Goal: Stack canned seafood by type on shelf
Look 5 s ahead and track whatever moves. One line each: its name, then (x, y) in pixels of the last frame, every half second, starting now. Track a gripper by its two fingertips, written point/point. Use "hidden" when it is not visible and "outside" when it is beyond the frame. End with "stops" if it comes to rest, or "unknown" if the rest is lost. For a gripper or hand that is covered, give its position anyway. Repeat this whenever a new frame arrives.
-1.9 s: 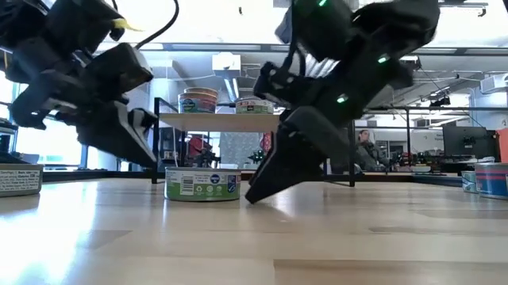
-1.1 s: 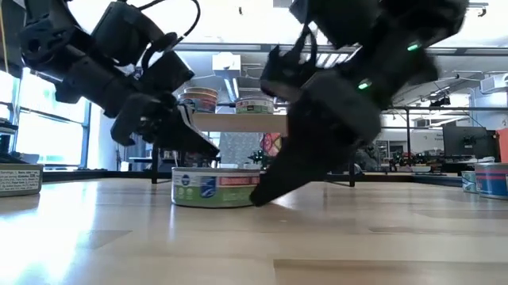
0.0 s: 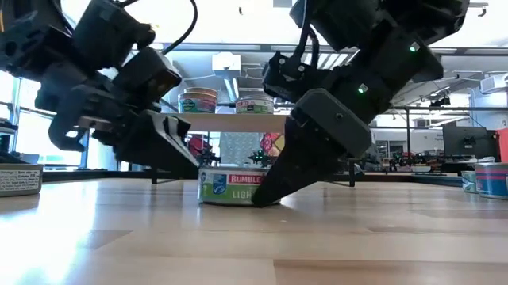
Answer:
green Bumble Bee tuna can: (239, 187) (240, 187) (240, 187) (238, 186) (237, 186) (238, 186) (239, 184) (240, 182) (240, 177) (234, 157) (243, 142)
robot's left gripper: (198, 172)/(198, 172) (208, 133)/(208, 133) (233, 143)/(233, 143) (251, 164)/(251, 164) (245, 169)/(245, 169) (245, 167)/(245, 167) (246, 181)/(246, 181) (243, 185)/(243, 185) (243, 188)/(243, 188) (234, 198)/(234, 198) (235, 172)/(235, 172)
robot's right gripper: (256, 201)/(262, 193) (263, 180)/(288, 179) (256, 172)/(280, 169) (257, 174)/(280, 172) (257, 175)/(280, 172) (257, 175)/(280, 172) (258, 157)/(272, 140) (268, 196)/(253, 154) (260, 196)/(248, 155) (241, 183)/(240, 151) (256, 161)/(257, 148)

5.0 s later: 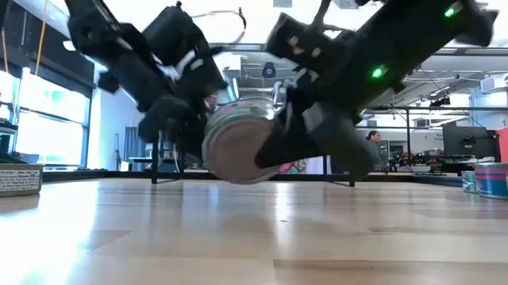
green Bumble Bee tuna can: (243, 142) (267, 141) (254, 150) (246, 139) (239, 111) (235, 89) (241, 87) (248, 85) (254, 84) stops
robot's left gripper: (235, 172)/(235, 172) (226, 88)/(226, 88) (244, 81)/(233, 90) (253, 115)/(249, 131) (252, 116)/(249, 126) (235, 60)/(235, 72) (251, 51)/(252, 61) (253, 71)/(254, 81) (255, 70)/(255, 83) (259, 69)/(259, 84) (257, 73)/(256, 88)
robot's right gripper: (256, 161)/(257, 148) (280, 157)/(283, 148) (265, 164)/(270, 157) (257, 153)/(262, 146) (260, 155)/(264, 148) (334, 131)/(342, 120) (337, 107)/(348, 99) stops

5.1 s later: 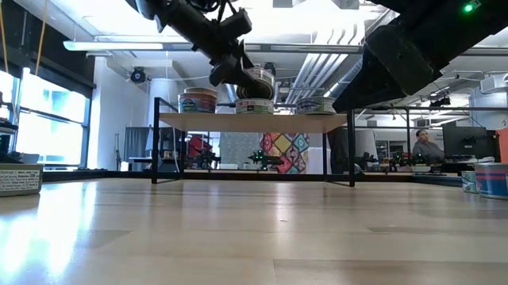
blue and red salmon can: (503, 180) (503, 180) (503, 180) (503, 180) (503, 180) (503, 180) (503, 180) (503, 180) (501, 180) (460, 180) (306, 180)
robot's left gripper: (257, 74)/(256, 87) (253, 79)/(253, 90) (251, 85)/(251, 93) (251, 83)/(252, 91) (251, 71)/(252, 75) (262, 58)/(255, 54) (176, 4)/outside (123, 70)/(94, 54) (126, 75)/(106, 64) (127, 73)/(106, 61) (128, 71)/(107, 59)
robot's right gripper: (335, 106)/(347, 99) (332, 110)/(345, 103) (331, 110)/(344, 103) (331, 110)/(344, 103) (332, 110)/(344, 103) (338, 124)/(349, 115) (383, 196)/(379, 180) (414, 147)/(404, 143) outside (479, 170)/(479, 170) (331, 180)/(331, 180)

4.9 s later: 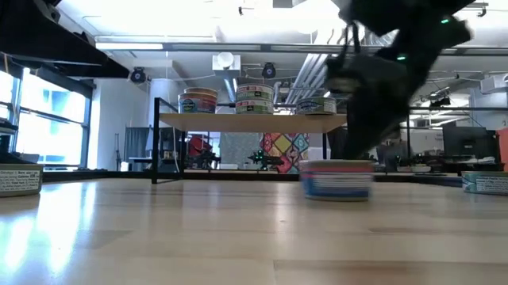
blue and red salmon can: (337, 180) (186, 179) (167, 179) (157, 179) (160, 179) (160, 179) (159, 178) (157, 178) stops
robot's left gripper: (127, 73)/(107, 60) (128, 71)/(107, 56) (124, 83)/(98, 62) (109, 162)/(86, 164) (119, 167)/(74, 164) (127, 138)/(92, 133) (124, 163)/(85, 160) (118, 137)/(65, 121) (176, 145)/(171, 141) (161, 170)/(160, 167) (166, 146)/(165, 143)
robot's right gripper: (356, 178)/(356, 178) (209, 171)/(209, 171) (164, 117)/(164, 117) (210, 164)/(210, 164) (208, 172)/(208, 172) (232, 175)/(232, 175) (201, 196)/(202, 196) (221, 190)/(221, 190) (208, 200)/(208, 200) (204, 199)/(204, 199) (203, 199)/(203, 199)

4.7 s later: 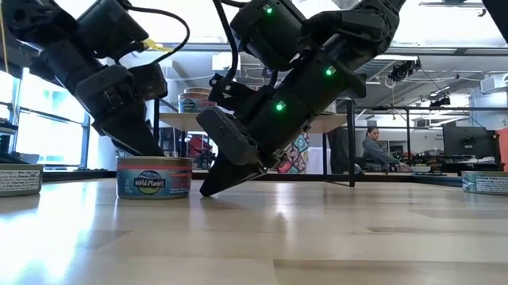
blue and red salmon can: (154, 178) (154, 178) (155, 178) (158, 178) (162, 175) (161, 170) (161, 165) (162, 160) (164, 158) (181, 123) (195, 84)
robot's left gripper: (158, 171)/(157, 167) (155, 131)/(152, 128) (134, 129)/(119, 133) (148, 161)/(131, 171) (136, 162)/(135, 163) (137, 137)/(137, 137) (146, 135)/(146, 135) (157, 127)/(157, 127) (160, 123)/(160, 123) (135, 129)/(124, 130) (103, 116)/(89, 113)
robot's right gripper: (204, 199)/(204, 199) (203, 199)/(203, 199) (201, 197)/(201, 197) (200, 197)/(200, 197) (201, 179)/(201, 179) (179, 123)/(181, 123) (175, 146)/(176, 117) (172, 170)/(171, 128) (170, 165)/(173, 143) (185, 151)/(190, 134) (192, 45)/(197, 34)

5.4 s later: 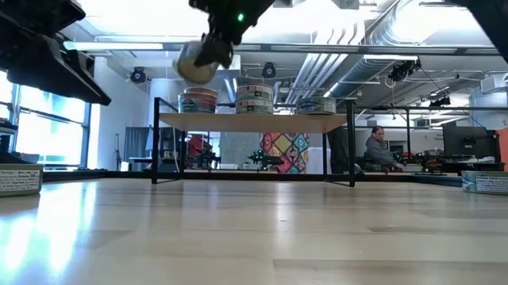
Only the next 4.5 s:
blue and red salmon can: (198, 63) (201, 79) (200, 82) (200, 85) stops
green can with nutrition label: (6, 180) (6, 180) (6, 180) (6, 180) (6, 180) (6, 180) (18, 180) (46, 181) (74, 181) (86, 181)
robot's left gripper: (109, 101)/(100, 99) (110, 101)/(100, 99) (110, 101)/(100, 99) (110, 101)/(100, 99) (108, 104)/(99, 103) (92, 107)/(80, 104) (9, 146)/outside (3, 171)/outside (72, 169)/(65, 163) (150, 162)/(146, 160)
robot's right gripper: (196, 58)/(200, 50) (199, 81)/(202, 69) (194, 84)/(200, 72) (189, 81)/(196, 70) (181, 57)/(189, 48) (174, 111)/(177, 116) (199, 145)/(213, 136) (361, 146)/(360, 136) (346, 125)/(349, 129) (310, 99)/(317, 108)

